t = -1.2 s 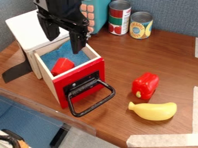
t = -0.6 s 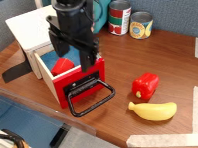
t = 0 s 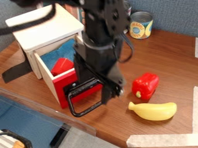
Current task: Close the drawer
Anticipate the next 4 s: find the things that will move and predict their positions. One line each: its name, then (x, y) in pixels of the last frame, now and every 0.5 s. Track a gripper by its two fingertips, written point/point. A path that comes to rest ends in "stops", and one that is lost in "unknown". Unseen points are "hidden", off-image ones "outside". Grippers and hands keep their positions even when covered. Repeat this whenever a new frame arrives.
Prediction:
red-fronted wooden drawer: (71, 72) (71, 72) (71, 72) (69, 71) (65, 67) (60, 60) (56, 54) (53, 50) (50, 47)
red cup: (62, 68) (62, 68) (62, 68) (61, 67) (58, 63) (53, 56) (51, 52) hidden hidden
blue cloth: (64, 59) (64, 59) (64, 59) (63, 57) (59, 54) (54, 47) (52, 43) hidden hidden
black robot gripper: (81, 86)/(104, 104) (91, 101)/(115, 123) (98, 115)/(122, 136) (96, 120)/(119, 138) (89, 118)/(110, 133) (83, 109)/(104, 122) (80, 100)/(101, 111) (75, 95)/(96, 105) (71, 90)/(91, 100)

